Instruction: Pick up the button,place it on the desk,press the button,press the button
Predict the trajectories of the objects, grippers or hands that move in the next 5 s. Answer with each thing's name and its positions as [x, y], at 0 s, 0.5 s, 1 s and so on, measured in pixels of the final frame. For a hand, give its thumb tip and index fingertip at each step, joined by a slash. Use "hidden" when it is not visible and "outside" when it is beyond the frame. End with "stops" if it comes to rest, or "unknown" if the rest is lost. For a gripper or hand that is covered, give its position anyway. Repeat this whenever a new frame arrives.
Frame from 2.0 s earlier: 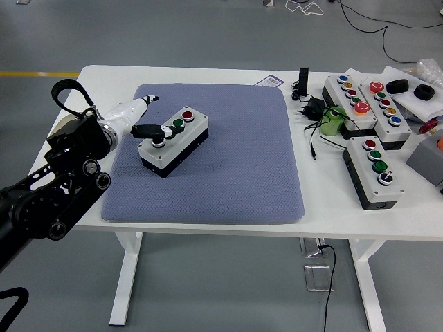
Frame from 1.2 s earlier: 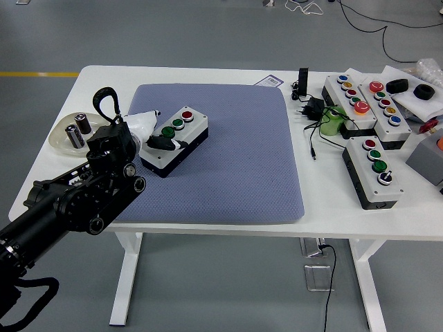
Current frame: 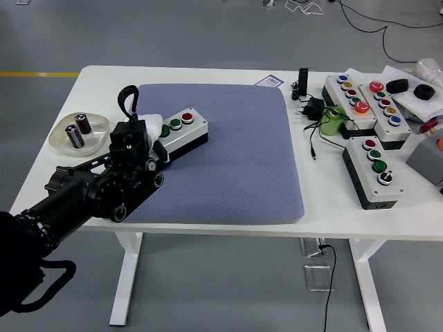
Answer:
white and black button box: [170, 138] [185, 133] [213, 122] [204, 145] [199, 159] stops
white and black robot hand: [168, 160]/[159, 119] [180, 154]/[175, 112] [201, 145]/[206, 100] [188, 163]/[205, 122] [185, 176]/[200, 137] [184, 175]/[199, 135] [183, 176]/[199, 137] [187, 181]/[202, 138] [200, 163]/[206, 117] [204, 145]/[214, 99] [199, 148]/[222, 115]

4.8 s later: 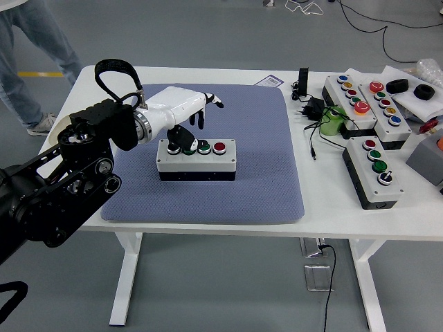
white and black robot hand: [197, 145]/[222, 106] [202, 153]/[222, 128] [205, 161]/[221, 141] [206, 167]/[221, 147] [202, 167]/[219, 145] [189, 158]/[207, 136] [186, 163]/[203, 142] [186, 160]/[205, 138] [192, 146]/[208, 117] [206, 98]/[208, 55] [145, 58]/[164, 31]

